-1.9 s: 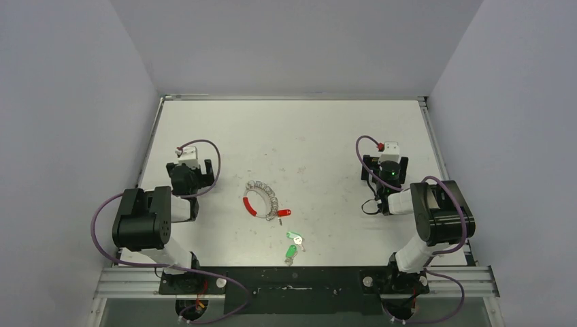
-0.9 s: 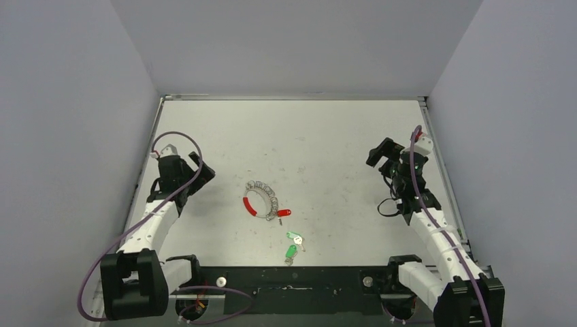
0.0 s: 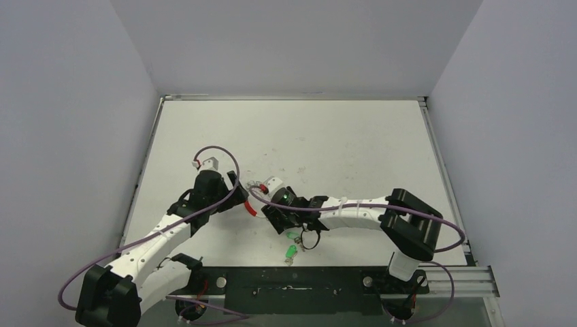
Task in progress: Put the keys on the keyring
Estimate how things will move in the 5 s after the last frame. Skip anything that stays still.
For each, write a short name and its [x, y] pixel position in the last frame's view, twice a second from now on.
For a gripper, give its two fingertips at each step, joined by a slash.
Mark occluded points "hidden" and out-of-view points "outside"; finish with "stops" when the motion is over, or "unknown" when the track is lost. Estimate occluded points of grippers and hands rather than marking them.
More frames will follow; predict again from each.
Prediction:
large metal keyring with red sleeve: [260, 200] [261, 200] [269, 199] [281, 199] stops
key with green tag: [296, 238] [296, 238] [296, 238] [296, 238] [296, 238] [296, 238] [292, 239] [300, 231] [317, 222] stops
robot's left gripper: [225, 202]/[247, 194] [225, 213]/[246, 205] [233, 198]/[251, 194] [260, 203]/[271, 202] [265, 216]/[277, 217] [262, 218]/[275, 220] [260, 219]/[274, 220] [258, 220]/[272, 221] [258, 221]/[272, 222] [258, 218]/[271, 215] [253, 222]/[265, 217]
robot's right gripper: [276, 222]/[289, 210] [292, 208]/[295, 205] [299, 207]/[311, 201] [293, 209]/[302, 206] [306, 210]/[315, 208] [302, 240]/[307, 240] [297, 236]/[301, 237] [305, 227]/[306, 227] [323, 210]/[338, 210] [311, 201]/[329, 197] [289, 189]/[302, 184]

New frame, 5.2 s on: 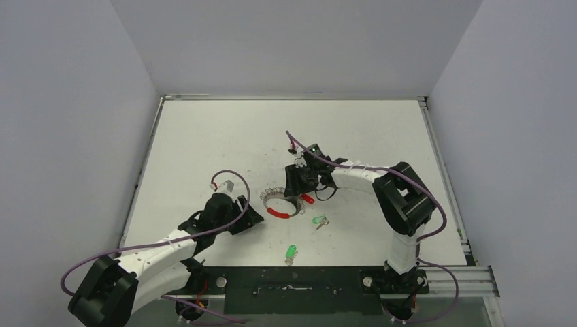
large metal keyring with red sleeve: [282, 202] [270, 216] stops
key with red tag: [307, 199] [295, 229] [295, 229] [295, 229] [289, 231] [281, 236] [274, 237] stops
robot's left gripper: [250, 223]/[262, 218] [246, 224]/[258, 219] [247, 222]/[258, 218] [251, 219]/[258, 217] [250, 219]/[256, 217] [255, 206]/[261, 204] [251, 201]/[261, 200] [247, 226]/[254, 224] [251, 219]/[257, 218] [243, 226]/[250, 224] [249, 219]/[255, 217]
robot's right gripper: [285, 196]/[294, 193] [280, 216]/[291, 214] [284, 215]/[291, 213] [287, 217]/[292, 216] [281, 216]/[287, 214] [270, 227]/[275, 227] [273, 209]/[283, 208] [280, 215]/[285, 213] [285, 224]/[290, 222] [279, 212]/[289, 209] [284, 225]/[287, 224]

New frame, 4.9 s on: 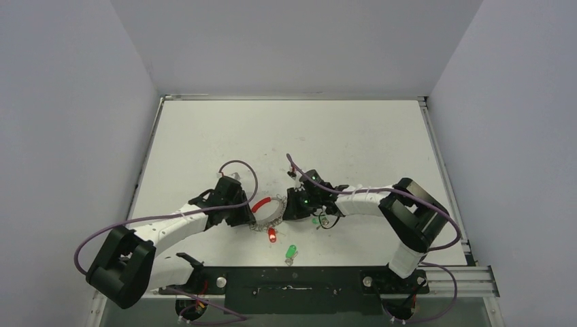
key with red tag: [272, 235] [272, 238] [270, 238] [263, 236] [261, 236] [256, 235] stops
robot's left gripper: [247, 221]/[254, 219] [245, 218]/[254, 216] [246, 222]/[254, 220] [252, 208]/[259, 206] [244, 213]/[254, 211] [242, 228]/[251, 226] [244, 227]/[253, 224] [244, 226]/[253, 224] [241, 228]/[249, 225] [235, 227]/[247, 224] [234, 214]/[246, 211]
robot's right gripper: [284, 219]/[286, 218] [288, 211]/[299, 209] [289, 210]/[293, 209] [289, 222]/[292, 221] [290, 215]/[300, 213] [281, 220]/[288, 219] [282, 203]/[291, 201] [283, 222]/[291, 219] [292, 218]/[293, 218] [290, 214]/[299, 210] [290, 224]/[300, 219]

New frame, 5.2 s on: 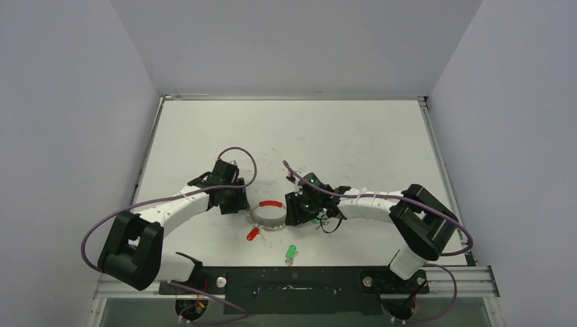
robot's left gripper: [237, 211]/[248, 208] [245, 220]/[253, 217] [237, 217]/[246, 214] [252, 222]/[258, 221] [242, 223]/[251, 221] [237, 216]/[247, 214] [239, 216]/[249, 214] [242, 214]/[250, 213] [236, 204]/[246, 203] [237, 219]/[246, 217] [240, 225]/[248, 222]
robot's right gripper: [287, 223]/[294, 220] [294, 200]/[302, 197] [281, 219]/[289, 216] [283, 207]/[284, 207] [287, 203]/[296, 201] [284, 198]/[293, 196] [282, 202]/[285, 202] [270, 230]/[273, 230] [281, 191]/[292, 189] [283, 197]/[292, 194] [278, 202]/[282, 201]

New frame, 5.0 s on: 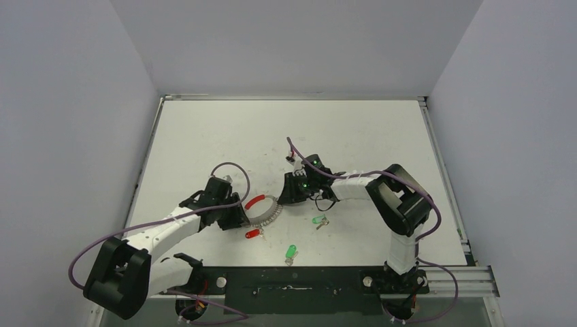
key with red tag: [254, 234] [248, 230] [241, 218] [237, 211] hidden hidden hidden hidden hidden hidden hidden
robot's left gripper: [240, 225]/[248, 222] [239, 208]/[246, 206] [240, 193]/[249, 191] [234, 217]/[244, 214] [243, 225]/[253, 222] stops
robot's right gripper: [279, 203]/[281, 202] [279, 222]/[280, 221] [270, 210]/[278, 207] [273, 219]/[282, 214] [268, 220]/[274, 216] [271, 222]/[277, 218] [273, 223]/[274, 222] [271, 216]/[272, 215] [271, 216]/[276, 211] [269, 222]/[274, 215] [270, 221]/[271, 220]

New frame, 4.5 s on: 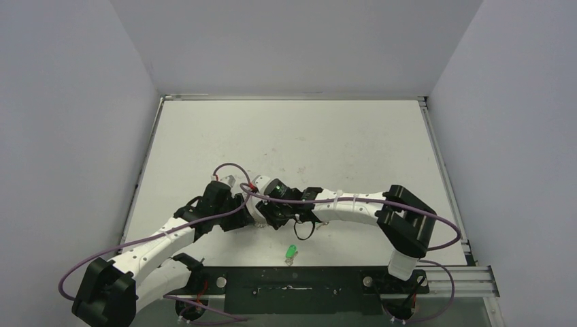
large metal keyring with red sleeve: [258, 209] [258, 209] [257, 208] [255, 206] [259, 209] [261, 212] [261, 212] [262, 211] [262, 210] [262, 209] [267, 219]
robot's left gripper: [243, 224]/[253, 222] [242, 227]/[252, 224] [242, 225]/[252, 222] [247, 222]/[256, 219] [250, 216]/[258, 211] [251, 212]/[258, 207] [255, 217]/[261, 213] [259, 218]/[263, 216] [260, 218]/[261, 217] [257, 218]/[258, 217] [264, 213]/[265, 214]
robot's right gripper: [269, 222]/[274, 216] [270, 221]/[271, 220] [273, 218]/[274, 216] [266, 222]/[267, 220] [260, 218]/[261, 217] [259, 222]/[260, 220] [260, 221]/[261, 219] [260, 221]/[261, 219] [260, 222]/[261, 221] [267, 214]/[280, 192] [276, 219]/[282, 194]

